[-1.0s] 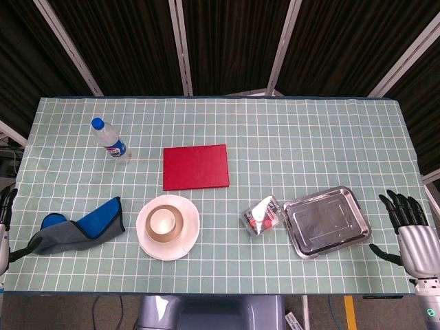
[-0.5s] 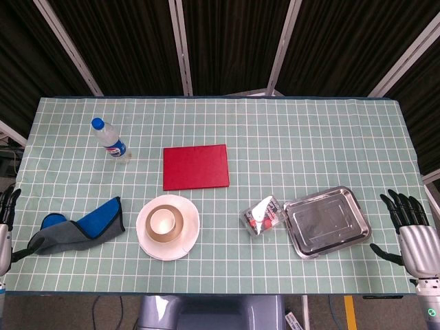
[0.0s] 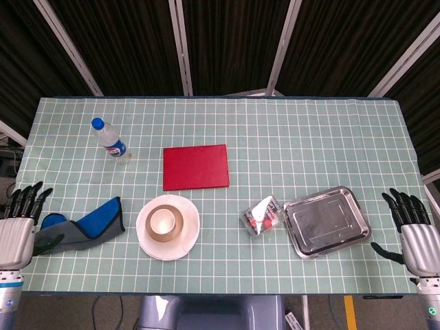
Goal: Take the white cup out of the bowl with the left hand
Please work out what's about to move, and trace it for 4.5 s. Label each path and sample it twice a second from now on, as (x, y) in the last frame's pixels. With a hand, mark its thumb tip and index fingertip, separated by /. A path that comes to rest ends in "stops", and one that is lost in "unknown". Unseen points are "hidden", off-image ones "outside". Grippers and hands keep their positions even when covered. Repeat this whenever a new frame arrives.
white paper cup: (163, 222) (163, 222) (166, 220) (167, 215) (151, 204) (115, 189) (124, 184) (126, 186) stops
left robot hand: (63, 235)/(52, 189) (125, 234)/(127, 214) (148, 230)/(151, 218) (158, 224)/(160, 220) (141, 216)/(144, 212) (105, 203)/(110, 198) (116, 197)/(119, 193) (118, 199)/(124, 186) (117, 206)/(121, 174) (78, 232)/(70, 187)
right robot hand: (372, 243)/(383, 193) (377, 242)/(391, 191) (379, 241)/(395, 190) (381, 240)/(398, 189) (380, 240)/(397, 189) (379, 241)/(395, 190) (379, 241)/(395, 190) (378, 241)/(394, 190) stops

